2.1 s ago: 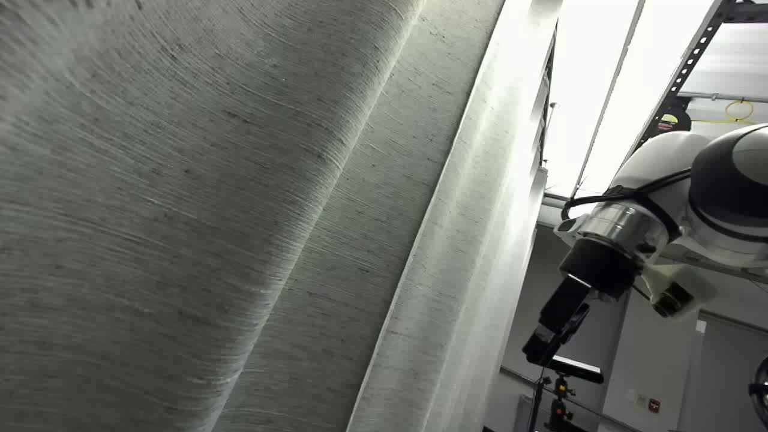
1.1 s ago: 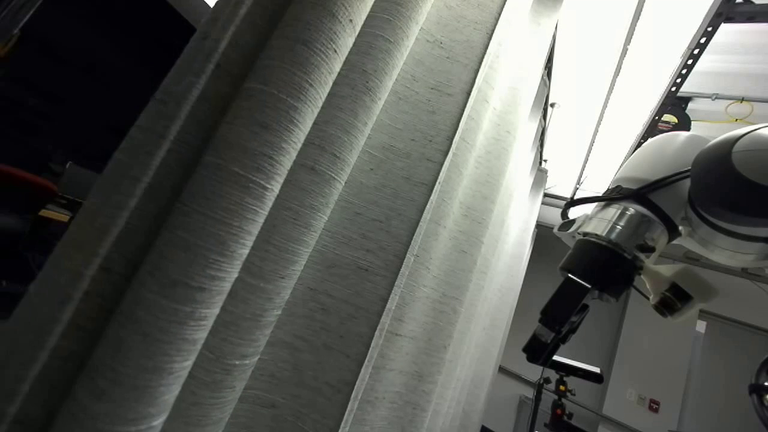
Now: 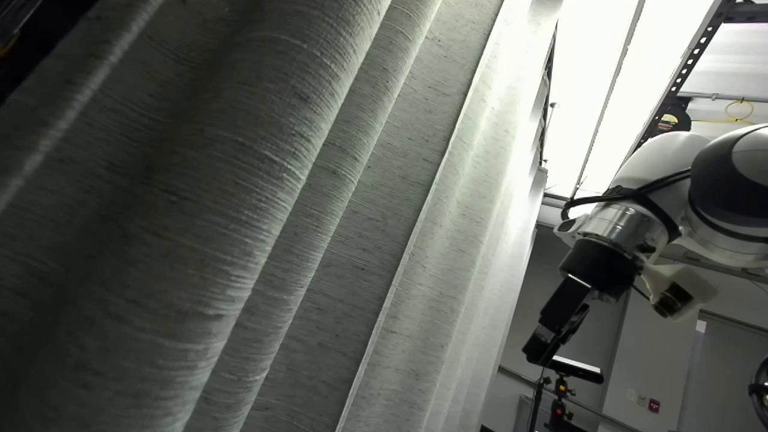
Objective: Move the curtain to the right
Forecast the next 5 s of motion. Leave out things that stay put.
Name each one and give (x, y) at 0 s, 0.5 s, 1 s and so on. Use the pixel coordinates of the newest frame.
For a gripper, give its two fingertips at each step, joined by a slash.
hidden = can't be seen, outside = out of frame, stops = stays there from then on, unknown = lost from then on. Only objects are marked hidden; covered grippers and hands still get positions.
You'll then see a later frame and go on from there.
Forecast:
gray fabric curtain: (274, 212) (275, 213) (276, 214) (283, 215) (283, 215) (283, 215) (290, 217) (285, 216) (279, 214) (277, 213) (289, 217)
gripper: (539, 361)/(530, 359) (539, 362)/(530, 359) (539, 361)/(530, 359) (535, 363)/(527, 361) (498, 361)/(498, 356) (478, 367)/(490, 360) (475, 368)/(490, 365) (415, 353)/(439, 370) (344, 293)/(383, 298) (308, 253)/(356, 235) (297, 246)/(335, 229)

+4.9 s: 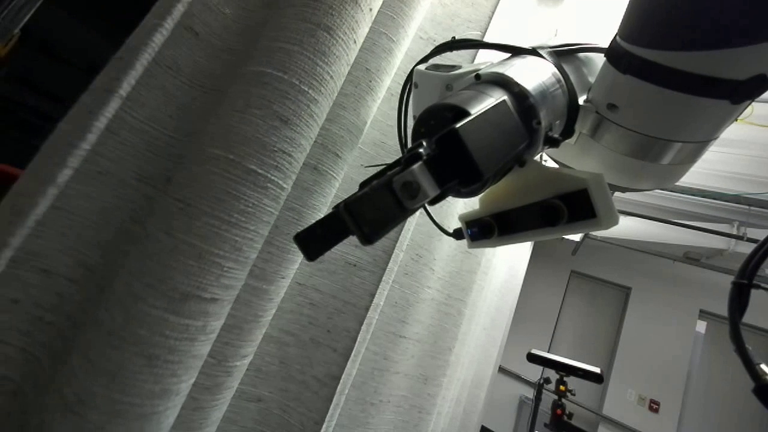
gray fabric curtain: (287, 216) (295, 218) (286, 216) (276, 213) (281, 215) (279, 214) (282, 215) (285, 216) (341, 228) (411, 243) (480, 257)
gripper: (303, 253)/(349, 236) (274, 181)/(266, 147) (260, 168)/(240, 126) (248, 133)/(217, 69) (234, 95)/(188, 14) (235, 70)/outside (221, 57)/(180, 10) (214, 86)/(211, 83) (294, 158)/(293, 158) (376, 206)/(375, 206) (453, 253)/(453, 253)

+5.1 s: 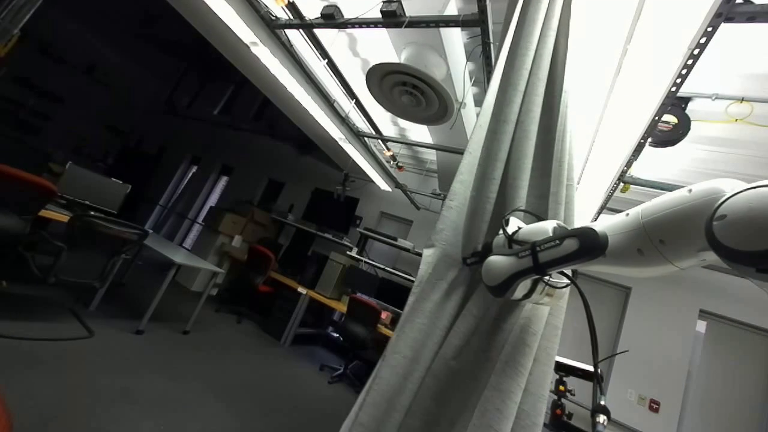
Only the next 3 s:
gray fabric curtain: (490, 259) (526, 252) (529, 253) (479, 264) (453, 267) (465, 259) (477, 252)
gripper: (463, 259)/(463, 259) (533, 279)/(532, 279) (498, 278)/(498, 278) (447, 270)/(446, 271) (435, 269)/(435, 269) stops

